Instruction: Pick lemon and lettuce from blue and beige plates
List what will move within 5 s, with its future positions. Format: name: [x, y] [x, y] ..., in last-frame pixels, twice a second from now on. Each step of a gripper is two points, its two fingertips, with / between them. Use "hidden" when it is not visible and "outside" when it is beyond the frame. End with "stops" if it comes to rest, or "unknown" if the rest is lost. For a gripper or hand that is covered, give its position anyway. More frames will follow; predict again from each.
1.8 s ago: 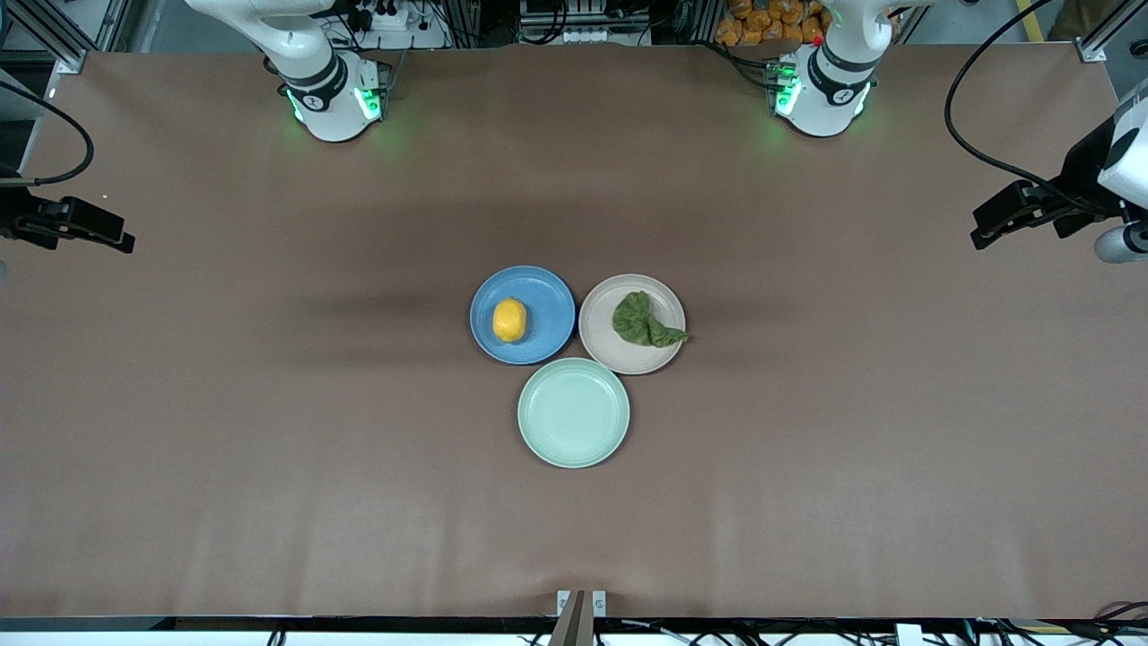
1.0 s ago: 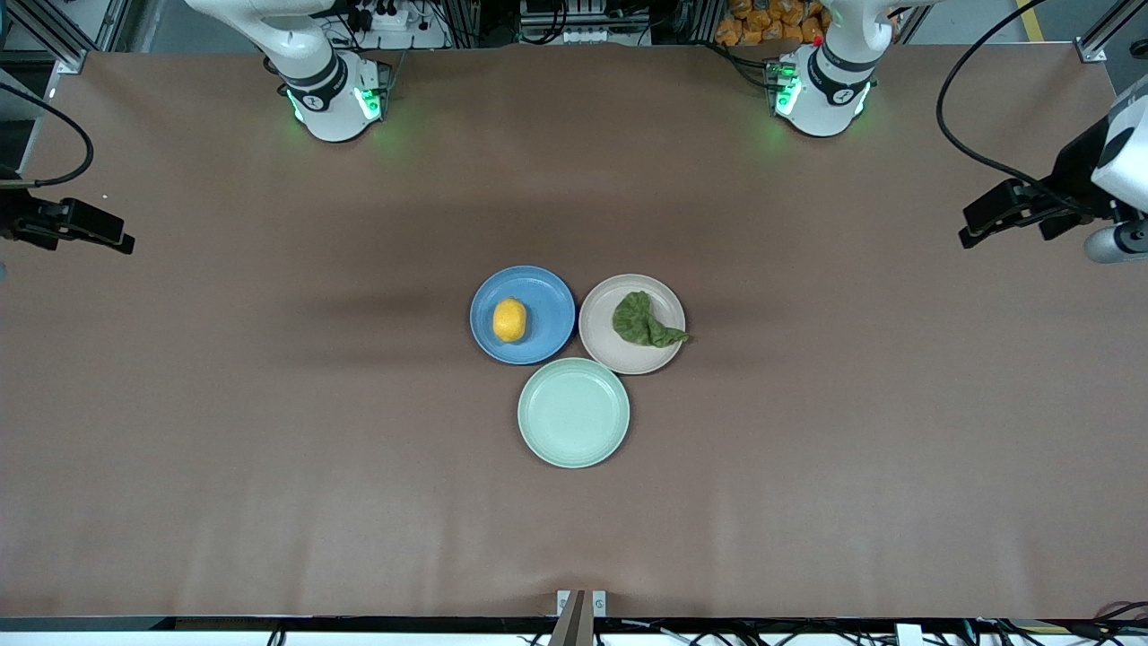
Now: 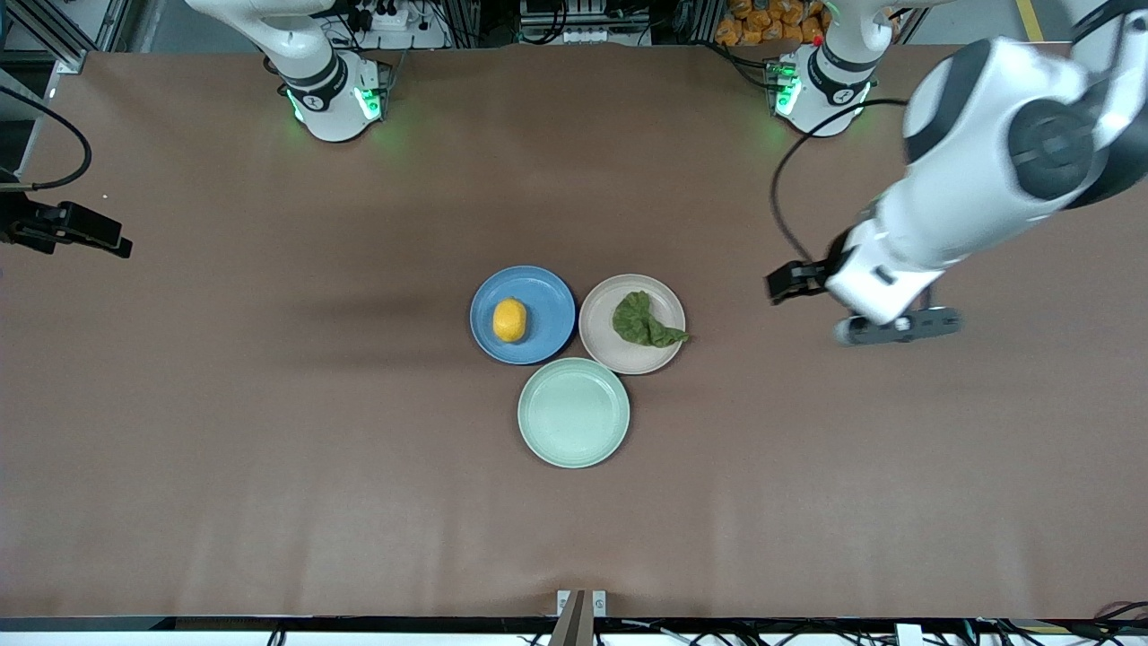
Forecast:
green lettuce leaf: [644, 321] [644, 321] [644, 321] [644, 321] [644, 321] [647, 321] [651, 322] [669, 327] [709, 334] [758, 339] [806, 345]
robot's left gripper: [778, 298]/[841, 292] [685, 315]/[741, 301] [639, 326]/[688, 309] [621, 323]/[666, 305] [619, 323]/[660, 305] [631, 322]/[653, 311] [642, 320]/[643, 319] [649, 331]/[650, 330] [707, 341]/[708, 340] [779, 348]/[780, 347] [806, 346]/[807, 345]
robot's right gripper: [57, 247]/[127, 250] [56, 248]/[127, 251] [53, 248]/[123, 252] [53, 248]/[123, 252] [49, 252]/[119, 257] [49, 253]/[119, 258] [49, 253]/[119, 258] [48, 253]/[118, 258] [48, 253]/[118, 258] [55, 256]/[124, 260] [100, 275]/[168, 280]

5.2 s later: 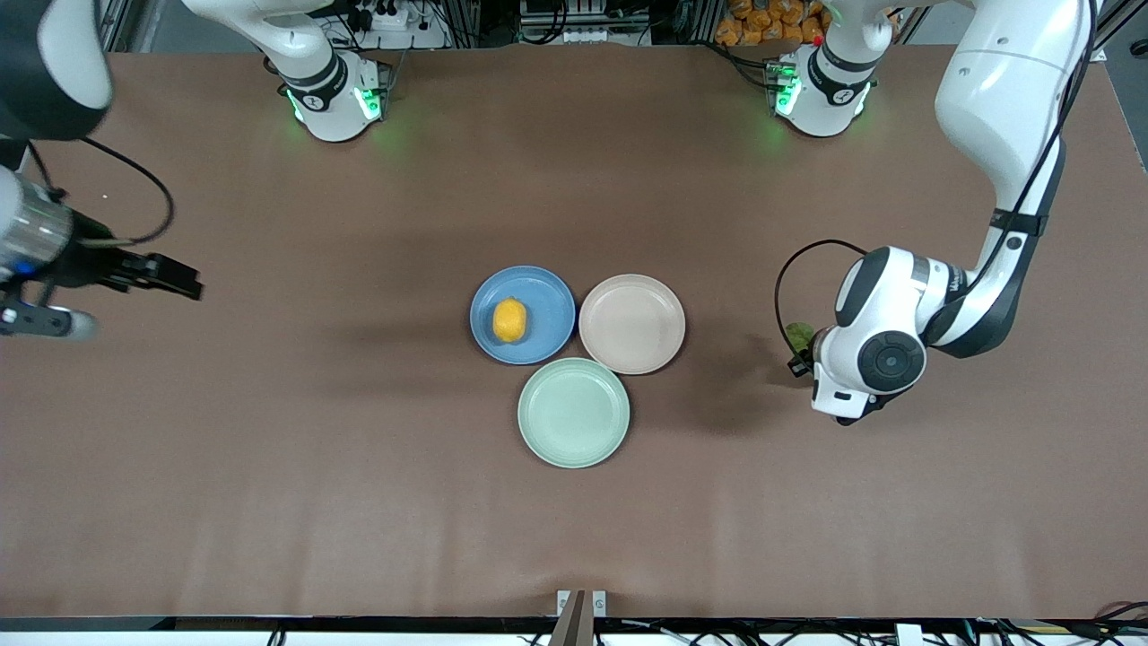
green lettuce leaf: [818, 348] [834, 352] stops
robot's left gripper: [813, 348]/[814, 347] [832, 351]/[833, 350] [833, 364]/[851, 352] [847, 382]/[894, 353] [883, 369]/[940, 341] [949, 327]/[1012, 298] [984, 307]/[1045, 277] [986, 292]/[1049, 264] [978, 287]/[1042, 263] [969, 276]/[1037, 257] [951, 266]/[1020, 253]
robot's right gripper: [135, 287]/[201, 294] [244, 330]/[303, 339] [326, 352]/[380, 362] [388, 356]/[439, 367] [434, 355]/[482, 365] [464, 341]/[510, 351] [483, 327]/[529, 336] [493, 316]/[538, 324] [496, 312]/[535, 319] stops

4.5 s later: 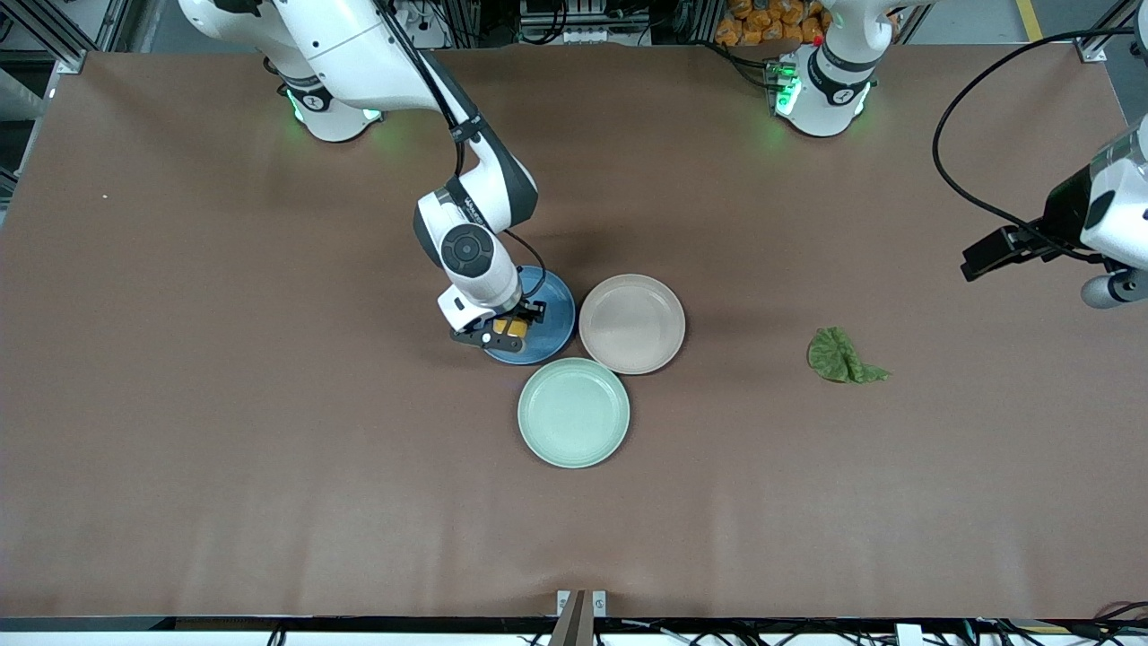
yellow lemon: [509, 323] [490, 330] [467, 339] [399, 366] [327, 383] [263, 388] [246, 387] [265, 385] [269, 384] stops
robot's left gripper: [968, 275]/[1037, 256] [951, 265]/[1020, 253] [934, 257]/[1005, 250] [934, 254]/[1005, 248] [940, 251]/[1013, 244] [951, 248]/[1025, 241] [949, 249]/[1027, 246] [945, 246]/[1023, 245] stops
robot's right gripper: [501, 315]/[529, 320] [500, 314]/[528, 319] [459, 325]/[489, 331] [388, 350]/[420, 354] [316, 371]/[348, 373] [251, 376]/[283, 375] [234, 379]/[266, 379] [261, 377]/[291, 376] [260, 378]/[302, 376] [239, 381]/[289, 378] [189, 371]/[244, 369]

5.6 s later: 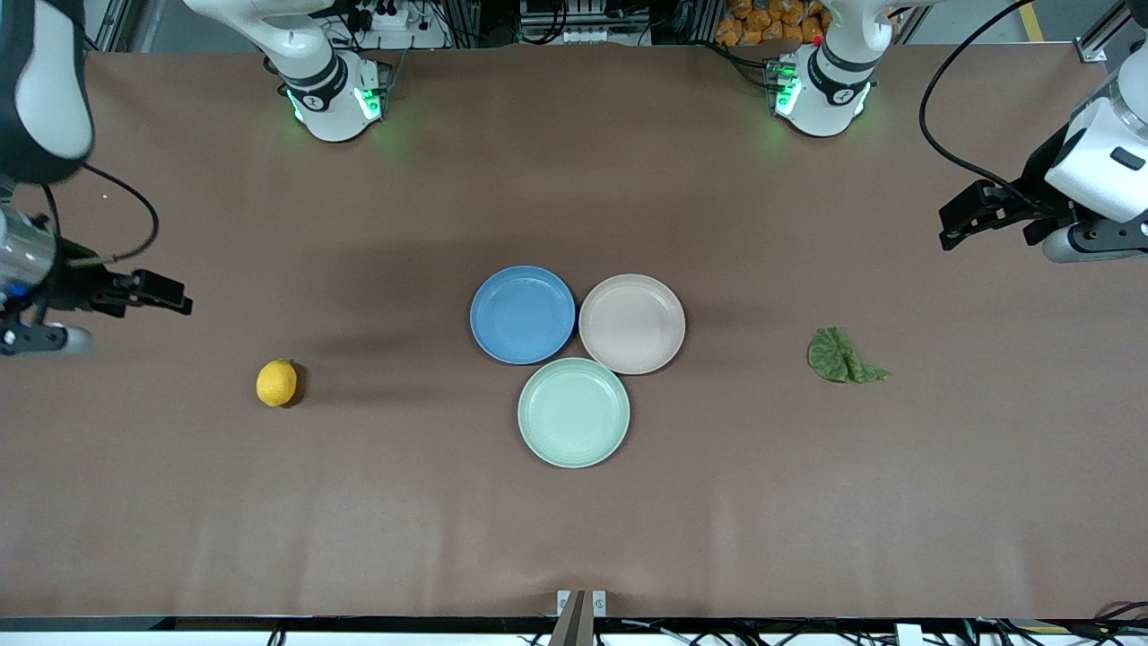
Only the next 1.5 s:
robot's right gripper: [126, 310]/[187, 308] [76, 264]/[145, 261] [49, 239]/[121, 235] [56, 247]/[126, 244]

